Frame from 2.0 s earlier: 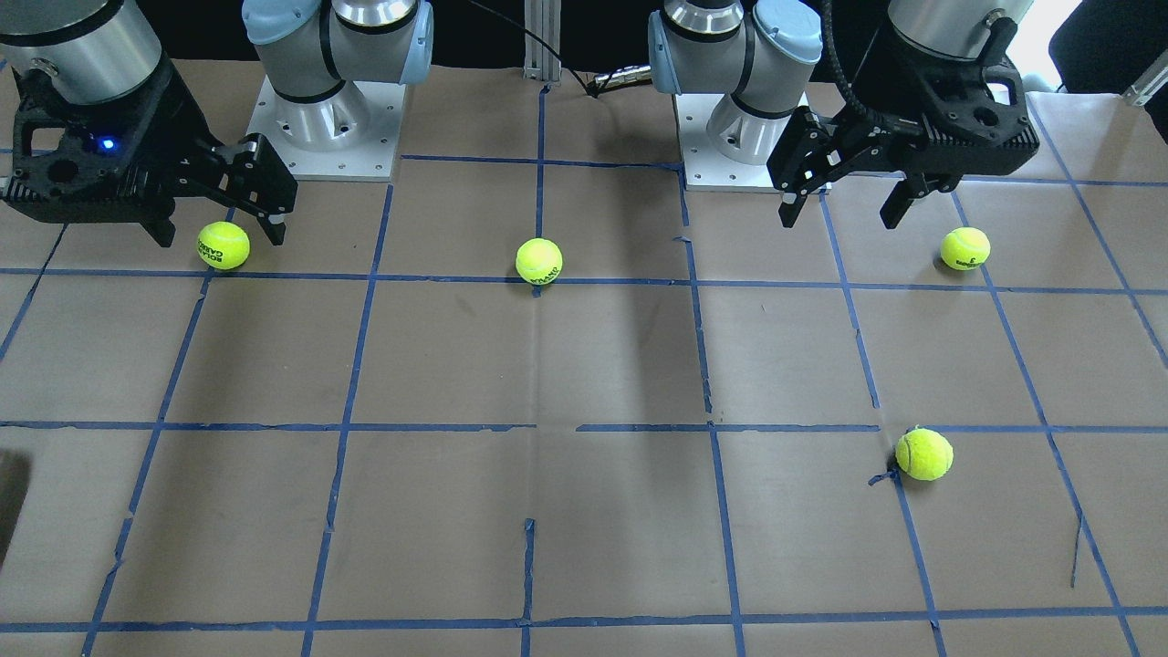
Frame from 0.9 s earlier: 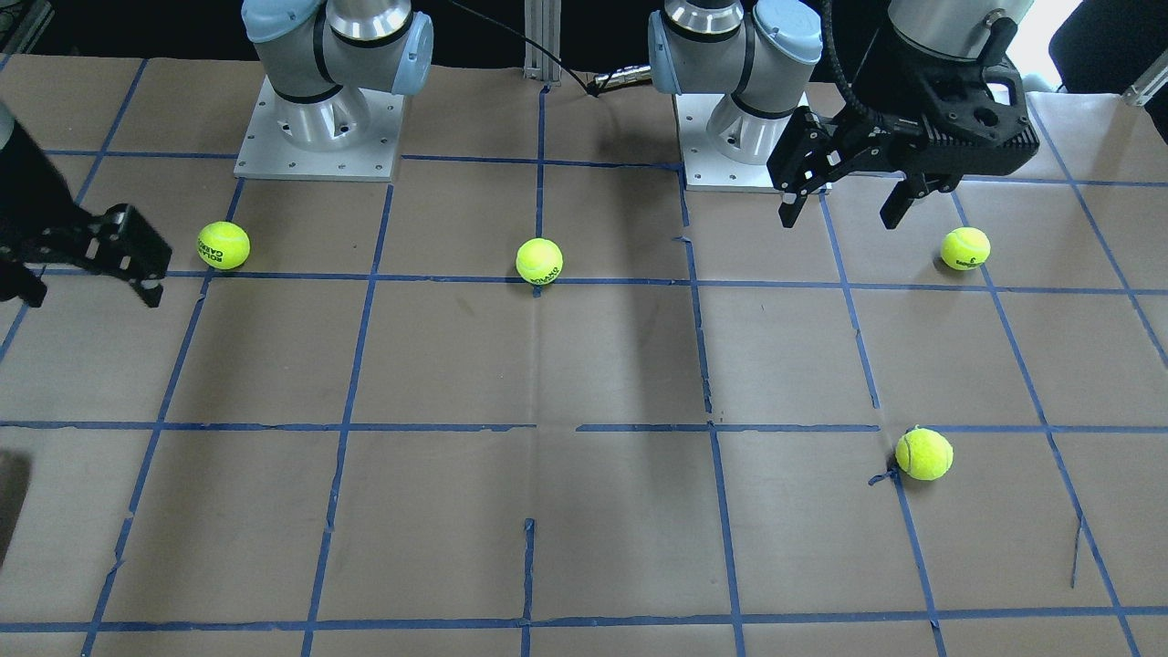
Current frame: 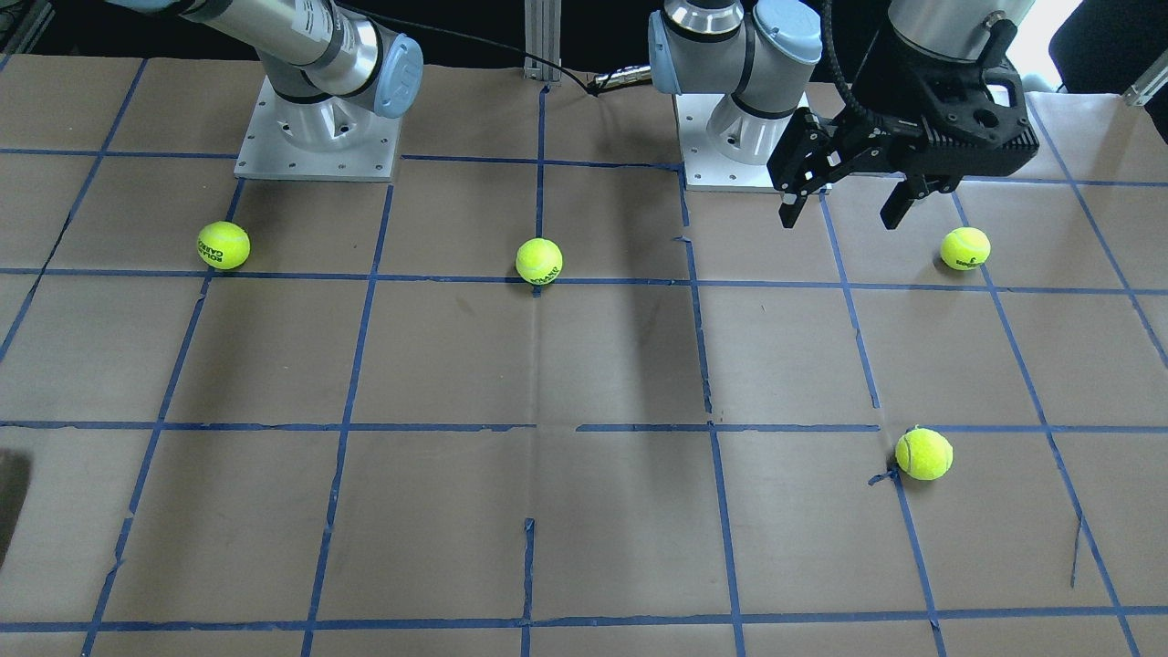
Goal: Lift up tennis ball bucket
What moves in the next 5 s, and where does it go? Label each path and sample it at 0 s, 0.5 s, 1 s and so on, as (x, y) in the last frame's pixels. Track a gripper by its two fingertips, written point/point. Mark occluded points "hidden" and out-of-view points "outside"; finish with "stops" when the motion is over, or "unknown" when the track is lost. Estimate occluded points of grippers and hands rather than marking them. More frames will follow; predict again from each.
clear tennis ball can with white and blue label: hidden hidden hidden hidden hidden hidden (485, 471) (539, 449) (592, 428) (594, 434) (596, 440)
robot's left gripper: (880, 225)/(788, 223) (880, 224)/(788, 223) (882, 223)/(789, 222) (883, 221)/(790, 220) (883, 221)/(790, 220) (883, 221)/(790, 220) (884, 221)/(791, 220) (884, 221)/(791, 220) (884, 220)/(791, 219) (878, 226)/(786, 224) (837, 290)/(757, 287)
robot's right gripper: outside outside outside outside outside (297, 521)/(248, 564) (538, 469)/(523, 519) (652, 416)/(656, 458) (660, 397)/(664, 451) (618, 419)/(609, 484) (476, 388)/(430, 460)

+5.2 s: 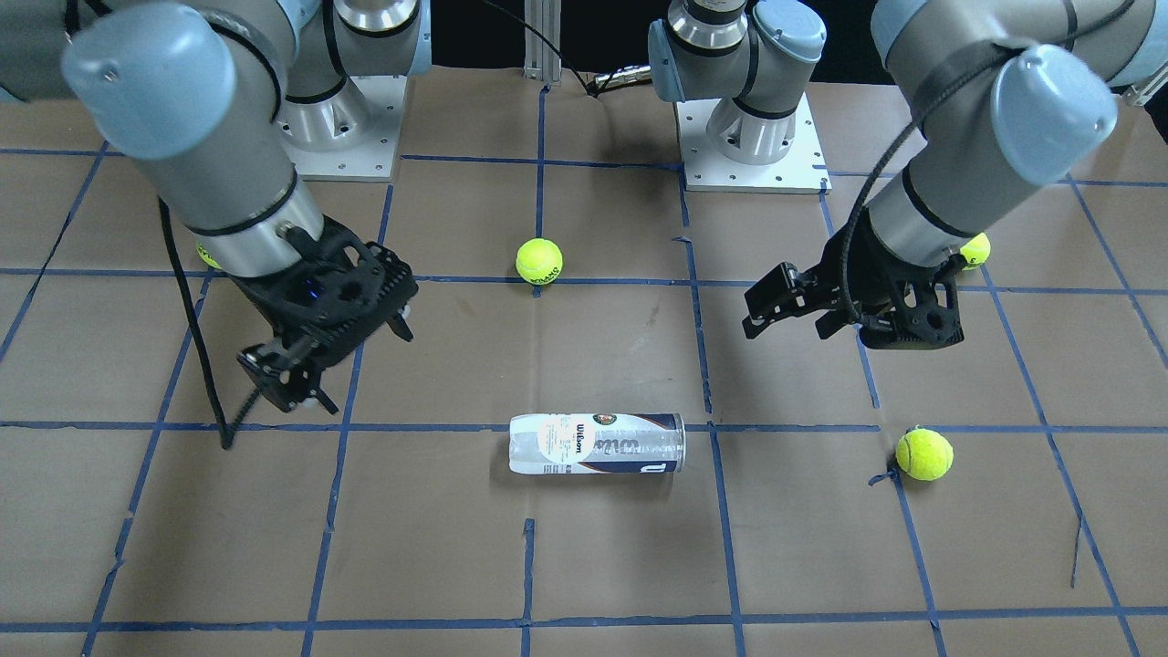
clear tennis ball can with white and blue label: (597, 443) (597, 443) (597, 443) (597, 443) (597, 443) (599, 456) (601, 470) (617, 482) (665, 487) (662, 497) (650, 508)
robot's left gripper: (814, 330)/(747, 330) (749, 395)/(703, 389) (714, 418)/(670, 403) (697, 434)/(658, 420) (665, 438)/(637, 427) (639, 430)/(634, 428) (619, 430)/(617, 430) (633, 462)/(630, 461) (671, 447)/(667, 446) (648, 476)/(644, 475) (609, 487)/(605, 486)
robot's right gripper: (406, 338)/(338, 405) (354, 216)/(262, 259) (300, 162)/(205, 186) (239, 195)/(140, 197) (242, 246)/(137, 244) (278, 261)/(173, 262) stops

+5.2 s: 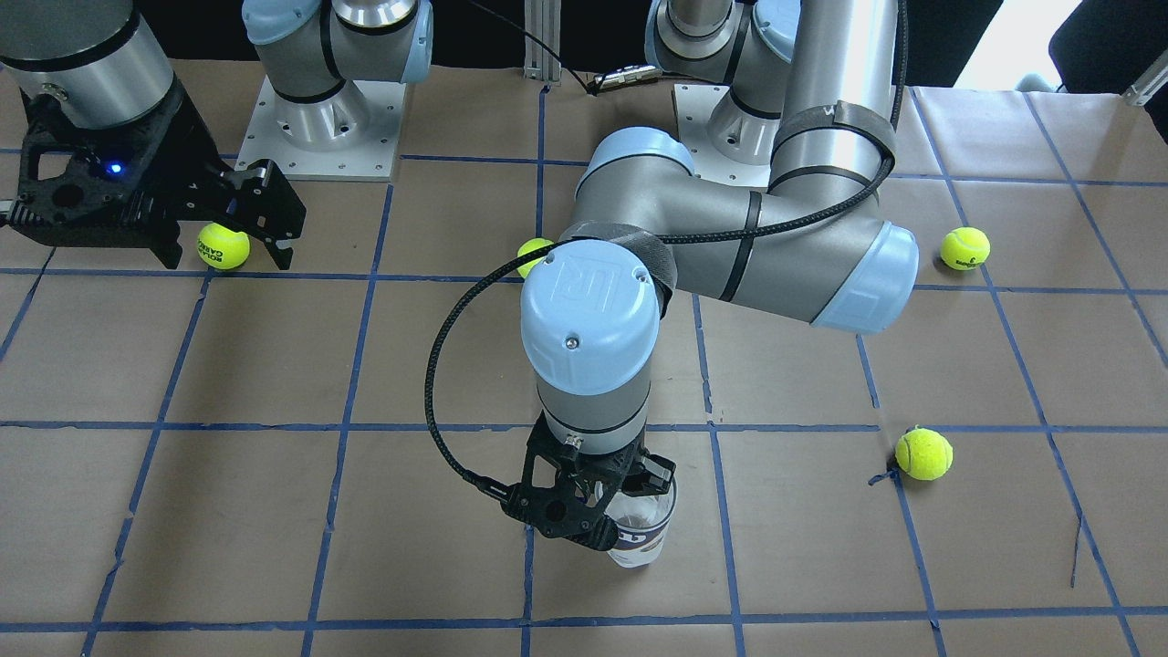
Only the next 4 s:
robot's left gripper: (606, 487)/(601, 485) (620, 480)/(594, 471) (657, 448)/(583, 427) (770, 341)/(677, 330) (812, 282)/(723, 277) (828, 260)/(739, 260) (833, 243)/(746, 246) stops

